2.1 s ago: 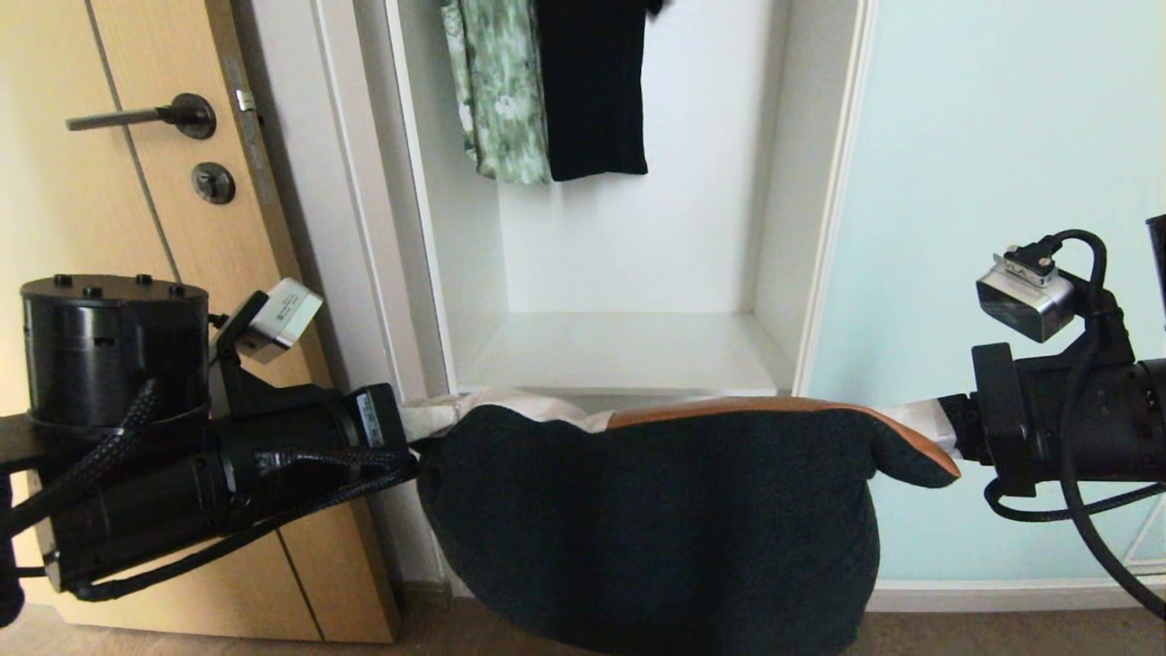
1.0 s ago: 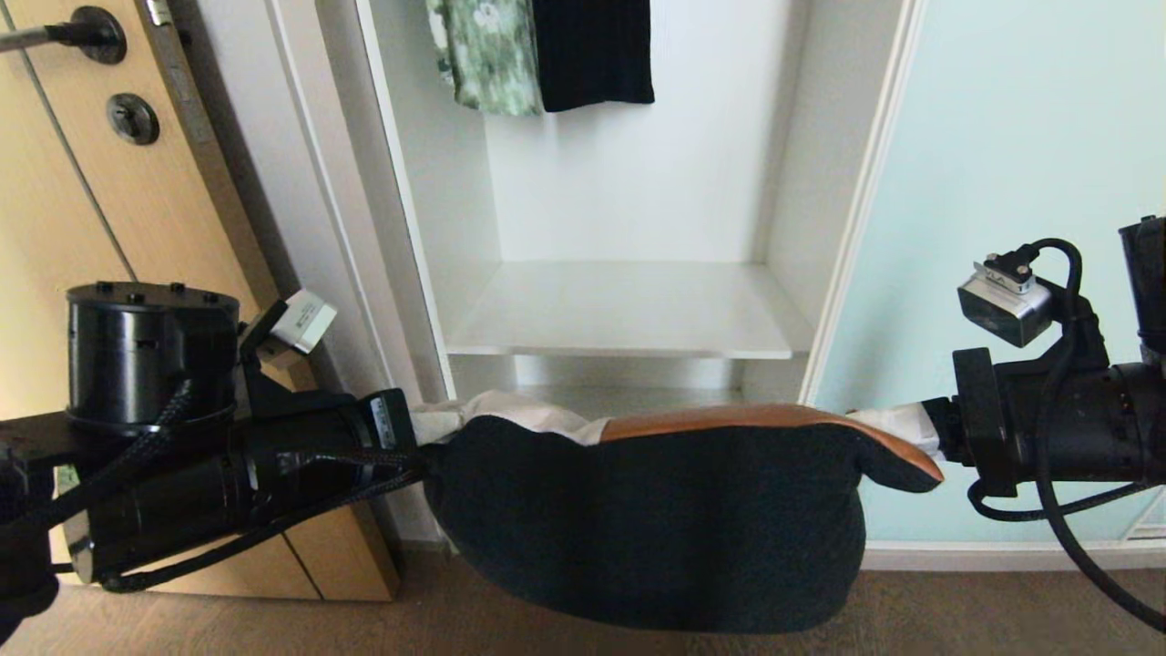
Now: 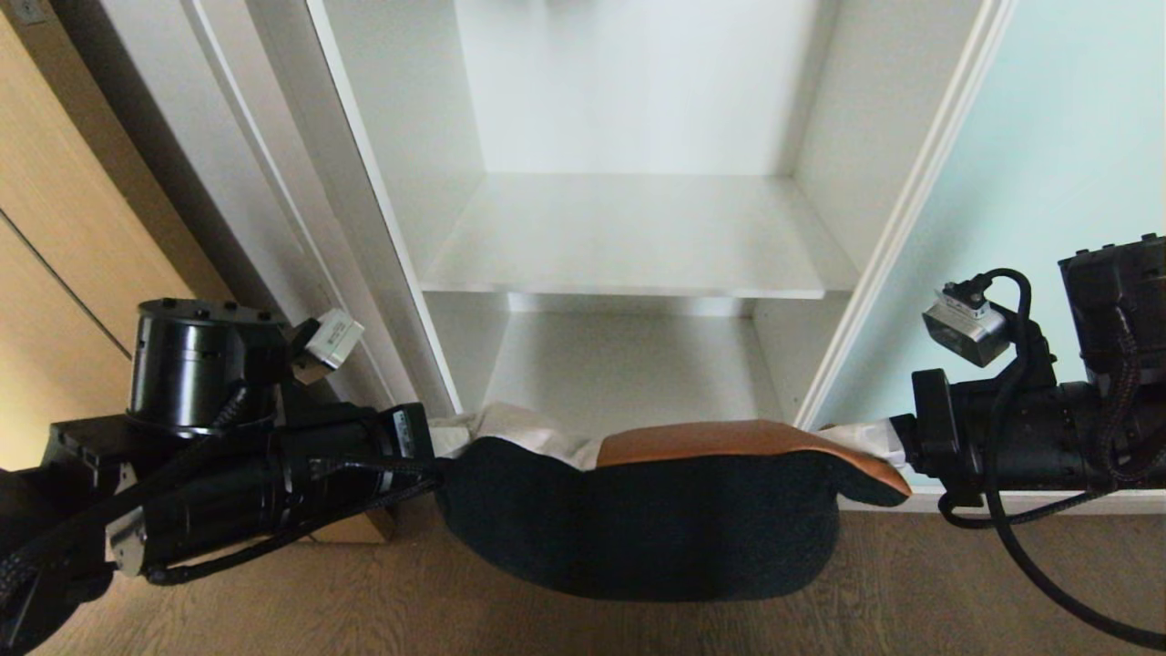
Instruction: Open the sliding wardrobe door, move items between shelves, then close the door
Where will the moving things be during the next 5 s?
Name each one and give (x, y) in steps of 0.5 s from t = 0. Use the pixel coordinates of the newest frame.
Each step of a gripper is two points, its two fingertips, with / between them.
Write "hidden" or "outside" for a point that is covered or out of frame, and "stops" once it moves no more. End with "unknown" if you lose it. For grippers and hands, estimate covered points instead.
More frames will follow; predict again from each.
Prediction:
patchwork cushion: (649, 501) (647, 493) (647, 488) (647, 484) (648, 480) (647, 478) (625, 441) (628, 333) (633, 288) (631, 271) (638, 239)
light blue sliding wardrobe door: (1027, 275) (1035, 273) (1042, 268) (1047, 268) stops
robot's left gripper: (458, 429)/(462, 428) (460, 428)/(464, 427) (461, 420)/(465, 419) (462, 424)/(466, 423) (463, 426)/(467, 425) (467, 431)/(471, 429) (475, 376)/(479, 374) (481, 277)/(484, 275) (485, 237)/(489, 235) (481, 210)/(483, 209) (479, 137)/(482, 134)
robot's right gripper: (809, 427)/(810, 429) (803, 428)/(805, 429) (800, 432)/(801, 433) (797, 436)/(798, 437) (794, 440)/(795, 441) (786, 447)/(787, 449) (754, 414)/(755, 416) (762, 273)/(763, 274) (776, 213)/(776, 214) (769, 208)/(770, 210) (794, 196)/(794, 198)

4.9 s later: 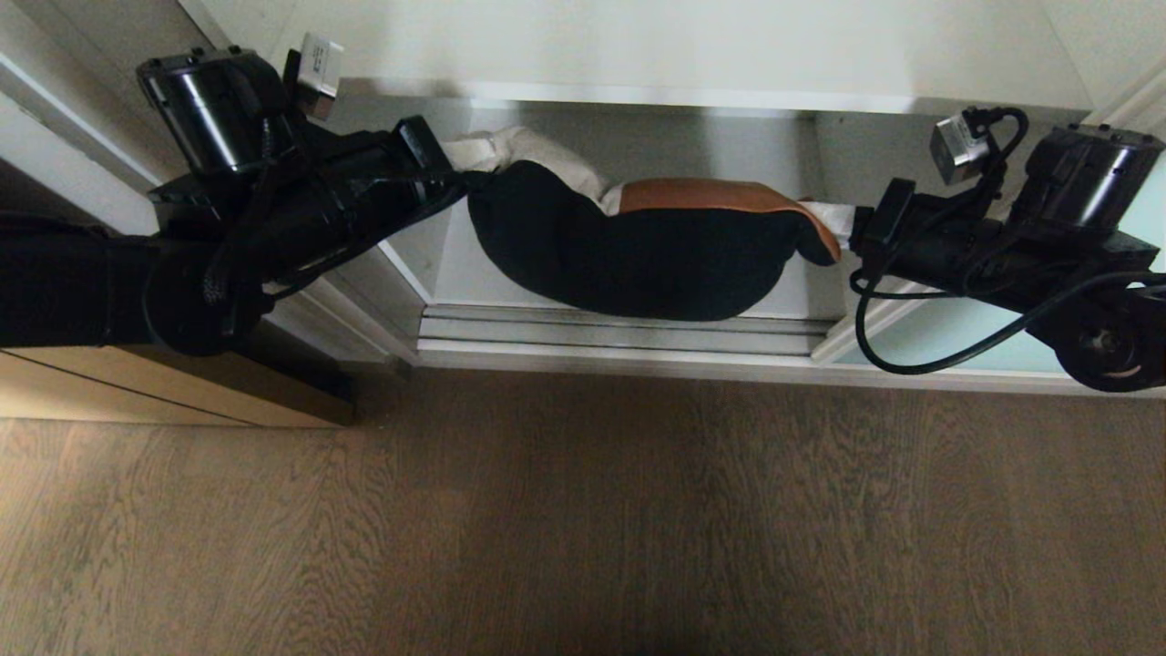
patchwork cushion: (638, 235) (641, 263) (630, 279) (623, 286) (623, 283) (623, 281) (625, 286) stops
light blue sliding wardrobe door: (1053, 270) (1053, 270) (1055, 272) (1058, 275) (1060, 277) (1061, 281) (1075, 346) (1083, 433) (1088, 446) stops
robot's left gripper: (478, 144)/(481, 141) (502, 203)/(504, 201) (489, 279)/(491, 278) (496, 334)/(498, 333) (492, 344)/(494, 343) (498, 349)/(500, 348) (498, 352)/(500, 351) (501, 355)/(504, 354) (502, 363)/(507, 361) (490, 363)/(521, 350) (488, 373)/(529, 356)
robot's right gripper: (792, 196)/(792, 198) (761, 252)/(761, 253) (735, 303)/(735, 304) (725, 309)/(726, 310) (722, 345)/(722, 345) (727, 342)/(728, 343) (729, 343)/(730, 344) (728, 344)/(729, 345) (727, 346)/(727, 347) (721, 342)/(731, 354) (719, 353)/(732, 368)

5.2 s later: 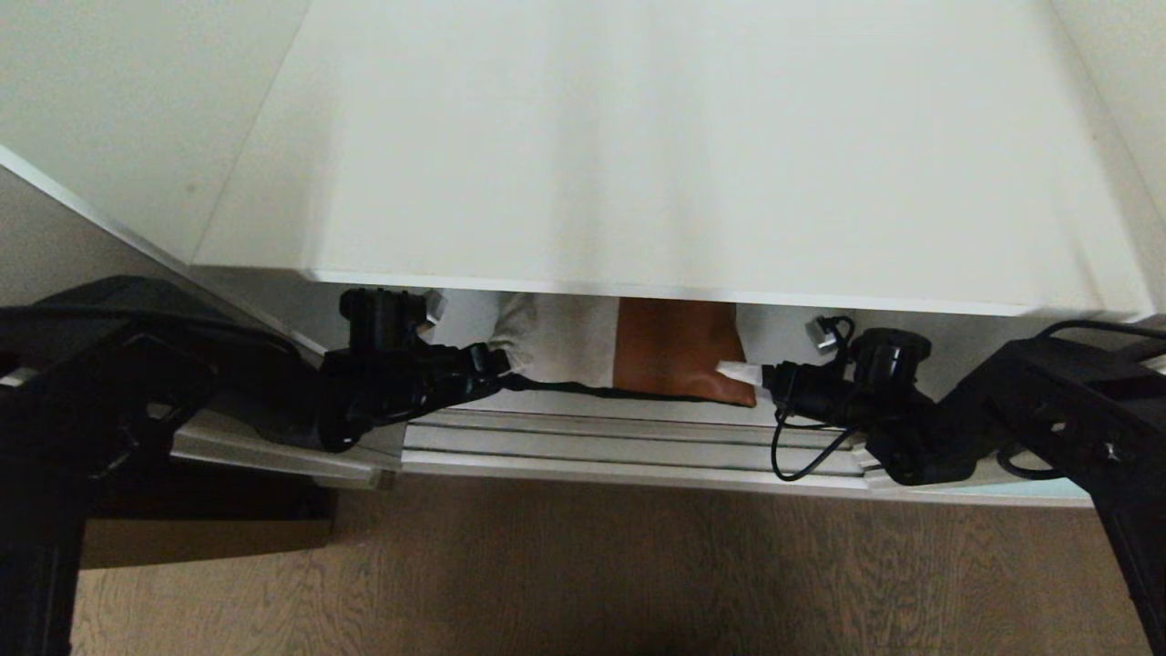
patchwork cushion: (621, 295) (614, 303) (611, 305) (609, 300) (609, 261) (609, 221) (610, 201) stops
light blue sliding wardrobe door: (1090, 448) (1090, 448) (1090, 448) (1088, 436) (1078, 377) (1068, 318) (1063, 289) stops
robot's left gripper: (483, 374)/(528, 356) (474, 378)/(524, 353) (487, 374)/(520, 357) (506, 378)/(507, 378) (505, 384)/(506, 384) (506, 385)/(507, 385) (501, 392)/(502, 392) (473, 427)/(474, 427) (365, 408)/(366, 408) (126, 443)/(129, 443) outside
robot's right gripper: (720, 360)/(734, 377) (711, 372)/(728, 392) (722, 384)/(732, 396) (740, 394)/(740, 394) (742, 396)/(743, 396) (741, 402)/(742, 402) (742, 407)/(743, 408) (751, 445)/(752, 445) (797, 456)/(797, 457) (913, 488)/(914, 488) (1100, 596)/(1100, 596)

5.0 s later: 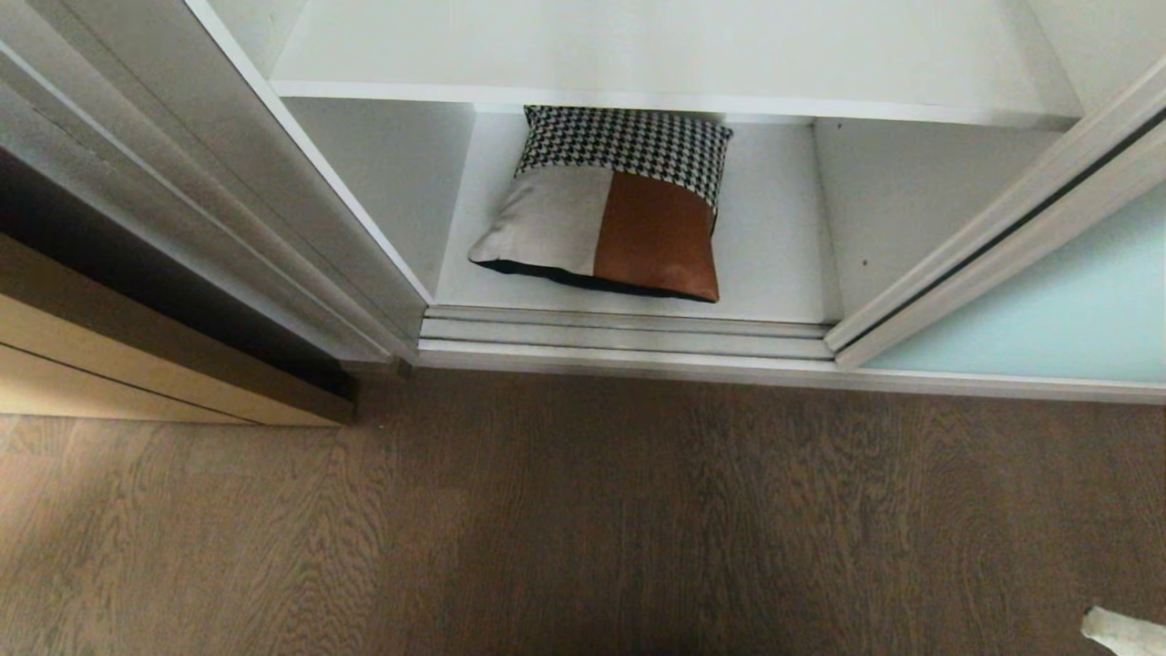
robot's right gripper: (1100, 596)/(1100, 596) outside outside outside outside outside stops

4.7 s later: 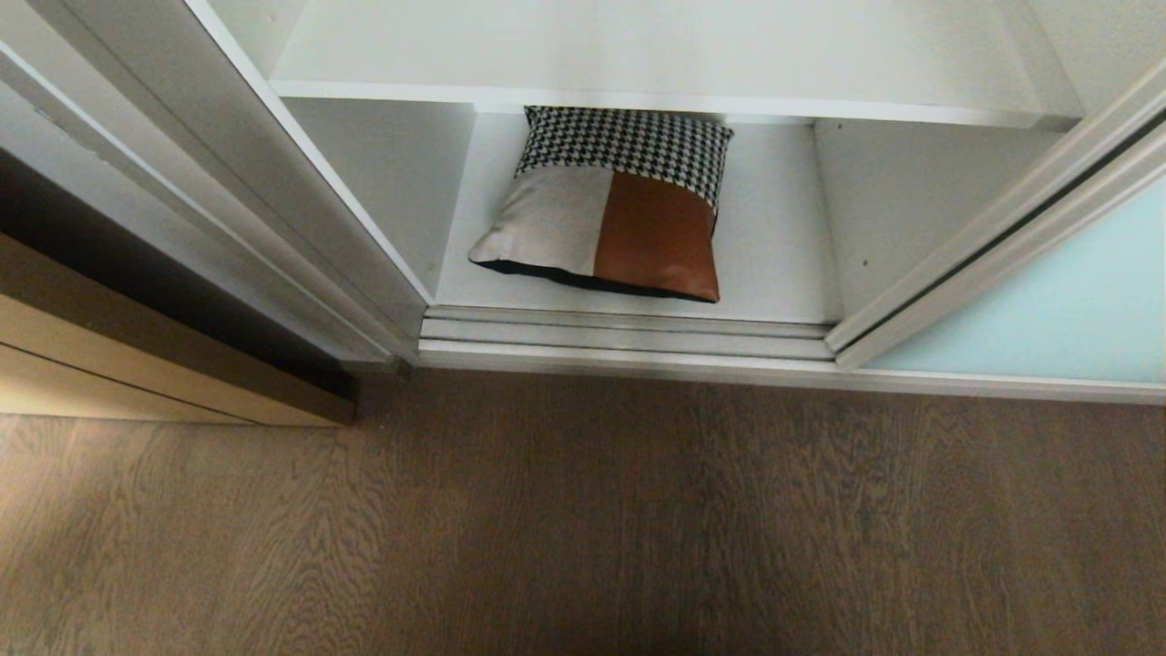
light blue sliding wardrobe door: (1062, 290) (1062, 290) (1062, 290) (1062, 290) (1060, 288) (1052, 276) (1046, 269) stops

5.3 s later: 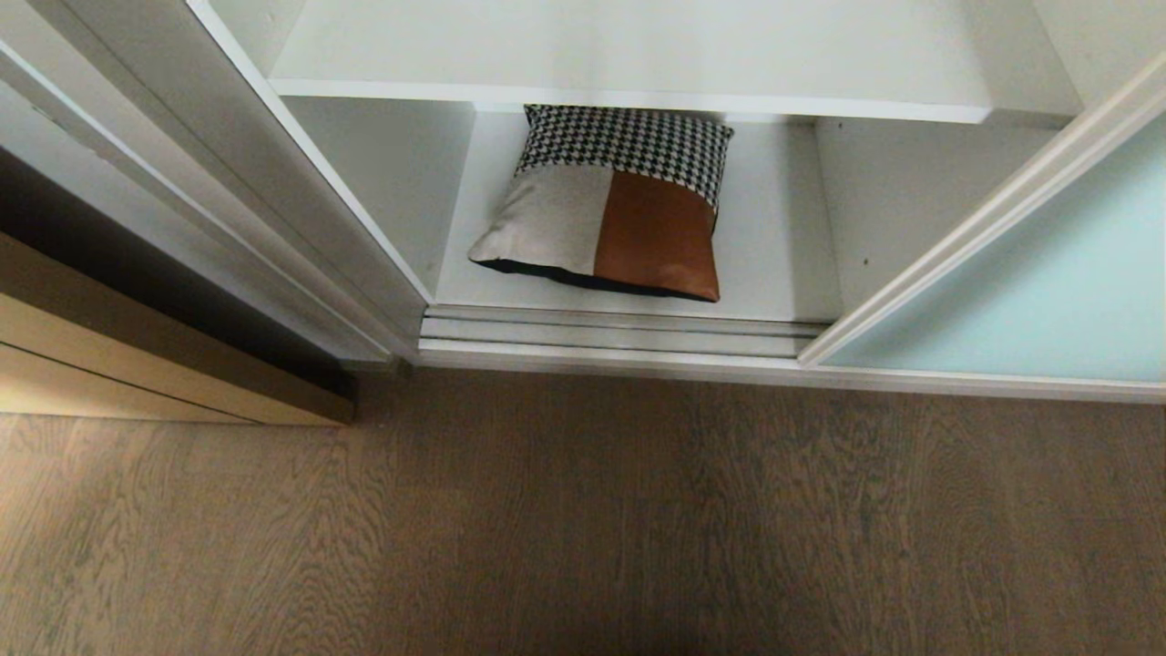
light blue sliding wardrobe door: (1044, 266) (1036, 256) (1028, 246) (1009, 231) (977, 212) (945, 192) (915, 184) (898, 182) (891, 180) stops
robot's right gripper: outside outside outside outside outside (902, 17)/(902, 21) outside outside stops

